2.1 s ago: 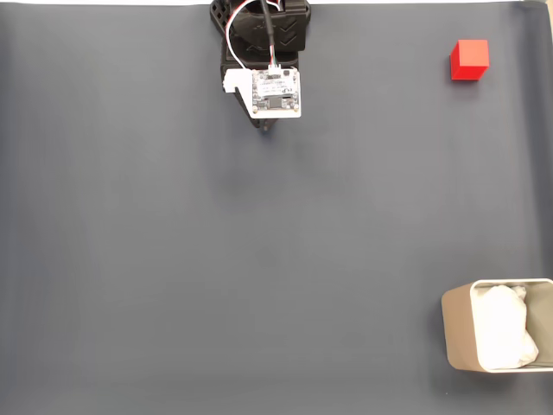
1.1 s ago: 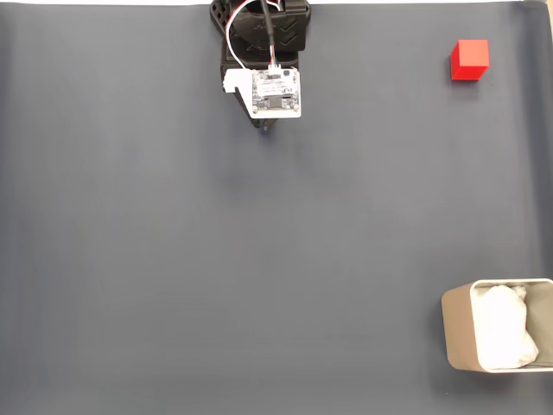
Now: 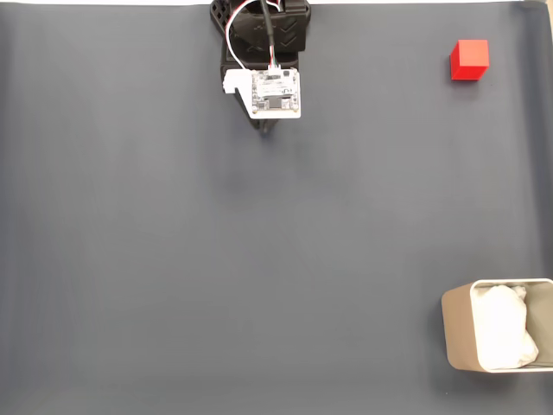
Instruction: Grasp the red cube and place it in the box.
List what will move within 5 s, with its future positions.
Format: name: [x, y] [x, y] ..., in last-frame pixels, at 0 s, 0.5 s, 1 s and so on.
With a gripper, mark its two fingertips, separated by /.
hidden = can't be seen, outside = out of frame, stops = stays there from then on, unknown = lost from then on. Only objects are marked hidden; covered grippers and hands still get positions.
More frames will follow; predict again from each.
black robot gripper: [258, 128]/[268, 128] [262, 136]/[274, 136] [277, 152]/[290, 152] [327, 160]/[340, 159] [374, 148]/[386, 144] [416, 118]/[427, 112] [438, 89]/[445, 78] [457, 60]/[460, 44] [467, 44]/[468, 19] [469, 47]/[471, 10] [472, 55]/[474, 13]

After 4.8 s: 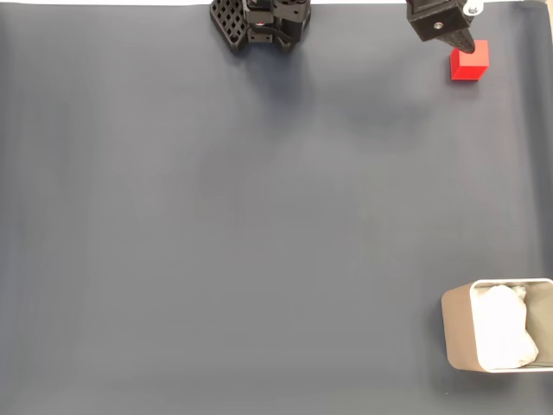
black robot gripper: [472, 52]/[473, 10] [473, 58]/[475, 15] [475, 64]/[477, 20] [474, 68]/[478, 23] [473, 71]/[477, 26] [472, 75]/[477, 30] [472, 76]/[477, 31] [472, 75]/[476, 38] [472, 73]/[475, 47] [472, 74]/[476, 48] [480, 79]/[485, 51]

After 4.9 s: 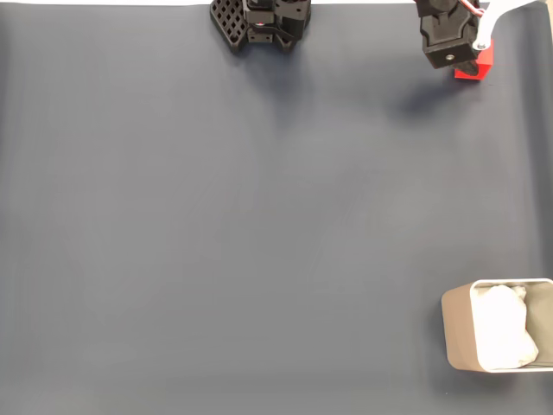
red cube: [473, 59] [496, 79] [515, 106] [522, 158] [525, 215] [527, 271] [533, 304] [535, 314] [535, 320] [532, 325] [524, 329]
black robot gripper: [476, 74]/[480, 48] [495, 96]/[503, 67] [511, 123]/[523, 93] [514, 175]/[534, 145] [512, 232]/[539, 202] [510, 288]/[544, 260] [515, 321]/[550, 292] [518, 330]/[551, 301] [518, 337]/[551, 308] [514, 340]/[548, 312] [505, 344]/[547, 316]

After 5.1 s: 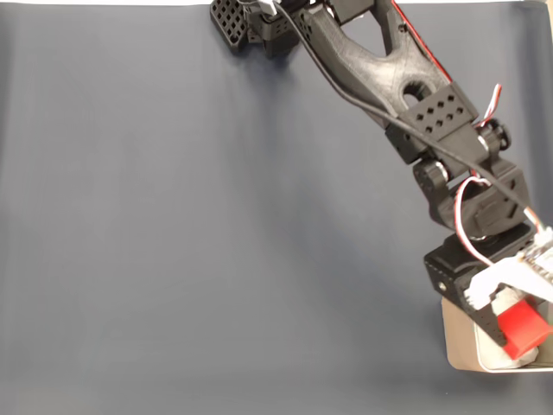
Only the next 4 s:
red cube: [523, 329] [496, 325] [491, 324] stops
black robot gripper: [503, 345]/[548, 316] [497, 341]/[551, 294] [497, 340]/[551, 290] [498, 341]/[551, 290] [447, 335]/[463, 329] [296, 293]/[309, 292] [275, 183]/[286, 183] [263, 137]/[273, 137] [260, 128]/[269, 128]

